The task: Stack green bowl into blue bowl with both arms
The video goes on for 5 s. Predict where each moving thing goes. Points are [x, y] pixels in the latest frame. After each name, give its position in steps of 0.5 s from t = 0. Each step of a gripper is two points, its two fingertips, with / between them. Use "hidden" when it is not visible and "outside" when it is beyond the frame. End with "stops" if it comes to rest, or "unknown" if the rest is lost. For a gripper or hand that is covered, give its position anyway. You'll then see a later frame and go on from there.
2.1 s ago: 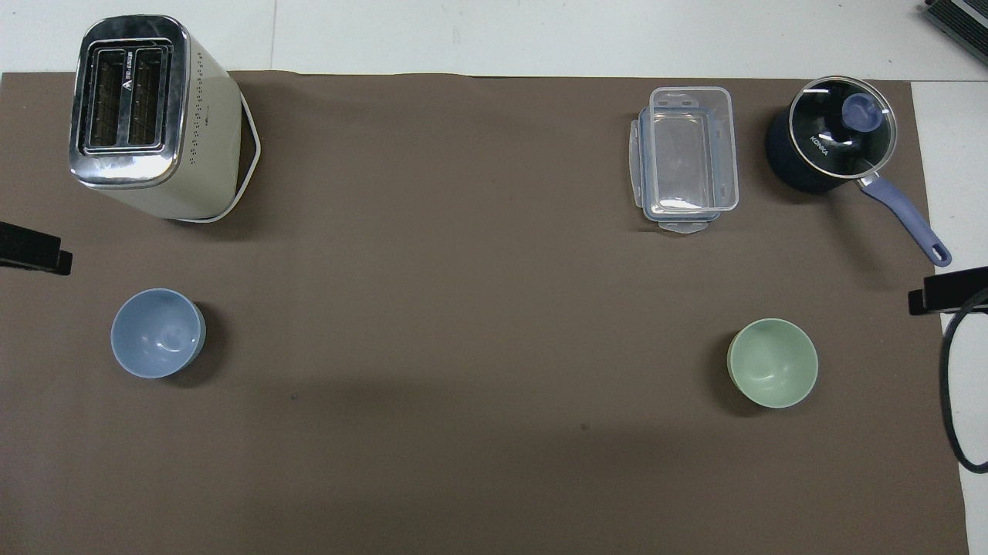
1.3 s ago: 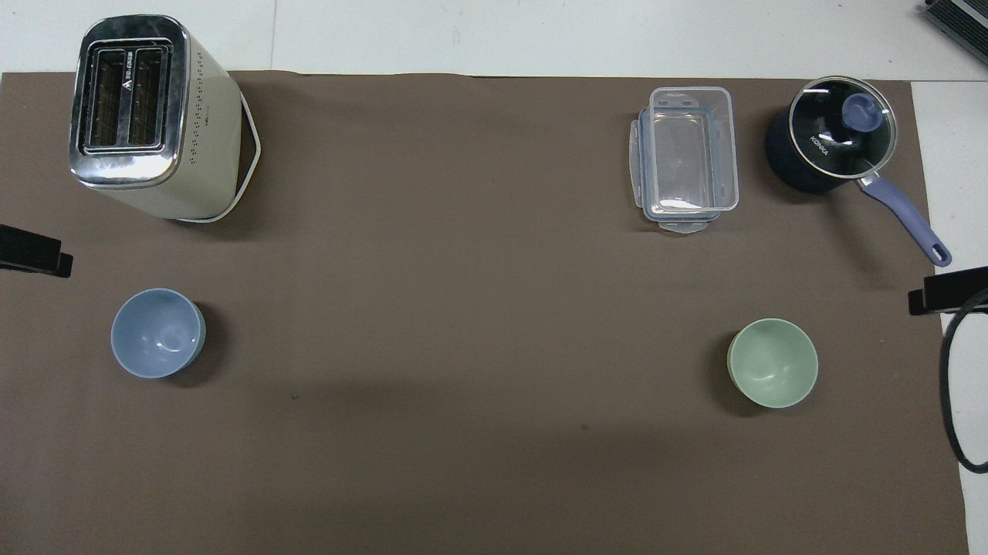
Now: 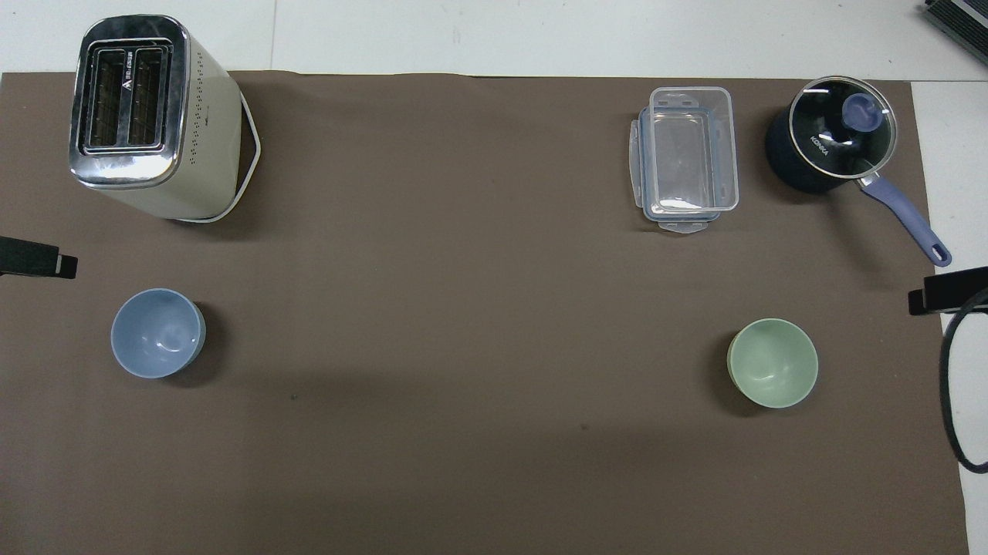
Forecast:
blue bowl: [157, 333] [157, 333] [157, 333] [157, 333] [157, 333] [158, 333] [222, 322] [356, 308] [455, 332] [477, 346] [479, 348]
left gripper: [76, 268]/[59, 261] [90, 299]/[70, 297] [113, 317]/[94, 316] [133, 326]/[115, 325] [138, 328]/[125, 328] [137, 327]/[131, 327] [195, 318]/[189, 318] [327, 308]/[323, 308] [435, 335]/[432, 335] [460, 349]/[457, 348] [456, 348]/[453, 347]

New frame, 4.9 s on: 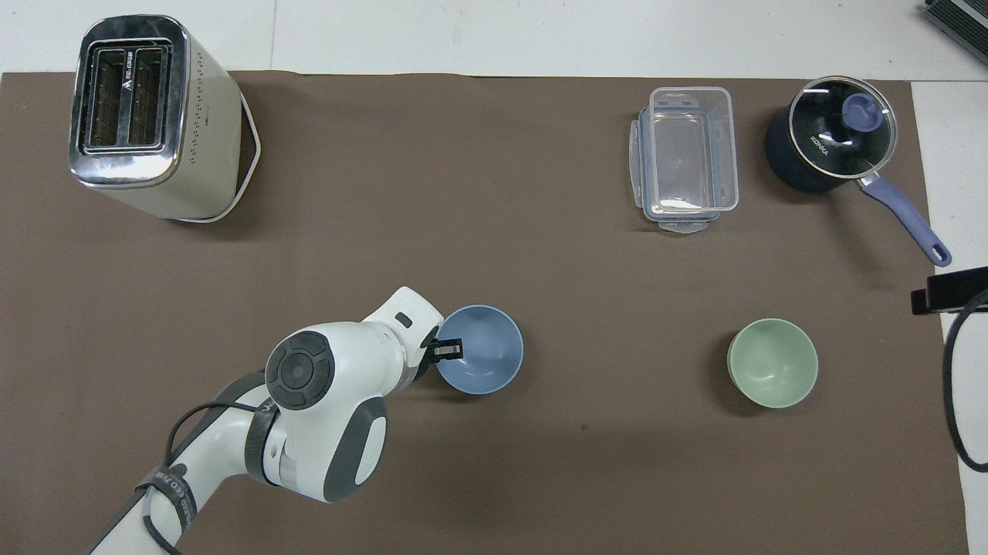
green bowl: [772, 362] [772, 362] [772, 362] [772, 362] [772, 362] [772, 362] [771, 362] [775, 352] [785, 313] [663, 308] [533, 325]
left gripper: [462, 350]/[459, 348] [432, 341]/[428, 338] [323, 315]/[313, 312] [181, 260]/[167, 255] [103, 236]/[91, 229] [74, 240]/[61, 231] [72, 263]/[60, 254] [72, 274]/[59, 265] stops
right gripper: [912, 304]/[928, 293] [915, 310]/[930, 299] [880, 307]/[890, 297] [831, 319]/[838, 312] [799, 342]/[806, 339] [784, 362]/[792, 362] [788, 359]/[794, 360] [805, 345]/[809, 346] [822, 302]/[826, 301] [695, 297]/[699, 297] [551, 318]/[553, 318]

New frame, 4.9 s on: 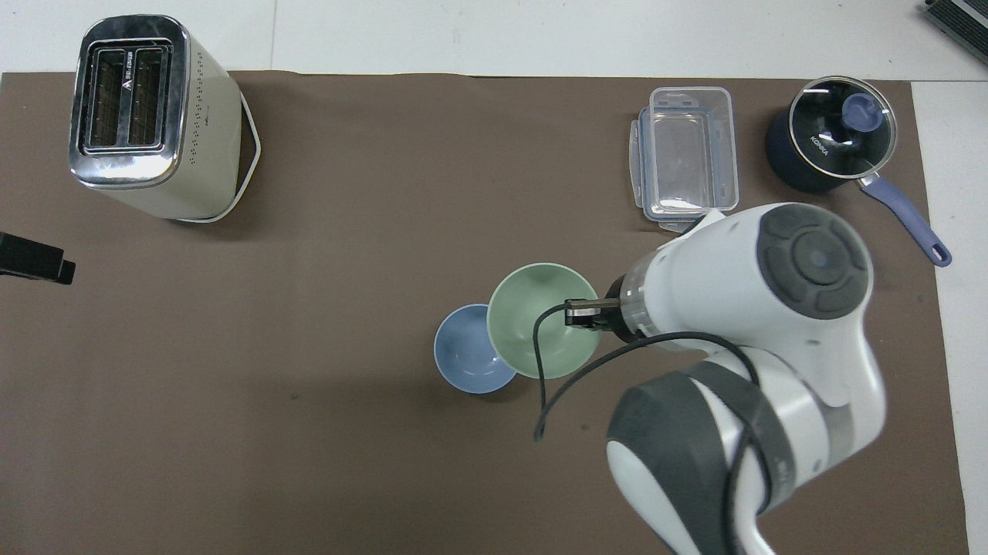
green bowl: [545, 321] [479, 345] [470, 354] [475, 344] stops
right gripper: [565, 313]/[567, 313] [491, 341]/[492, 341] [480, 351]/[482, 351] [485, 342]/[486, 342] [485, 341]/[486, 341] [487, 344]/[489, 344] [486, 345]/[488, 345] [485, 345]/[486, 345] [485, 345]/[486, 345] [484, 346]/[485, 345] [487, 333]/[488, 331]

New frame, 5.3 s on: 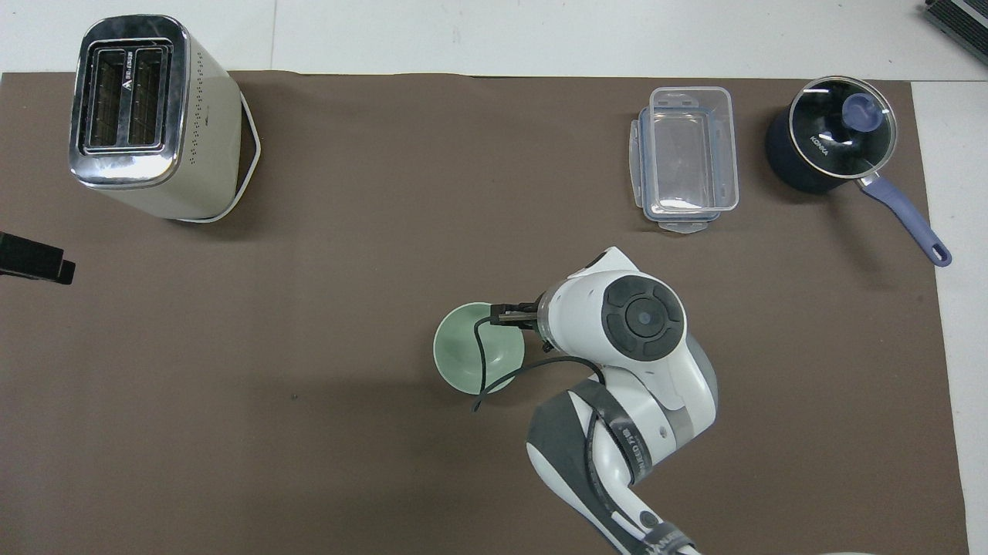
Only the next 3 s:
right gripper: [491, 318]/[491, 313] [564, 276]/[566, 270] [617, 260]/[621, 252] [738, 256]/[747, 243] [880, 262]/[894, 247] [965, 291]/[980, 280] [943, 291]/[962, 279]

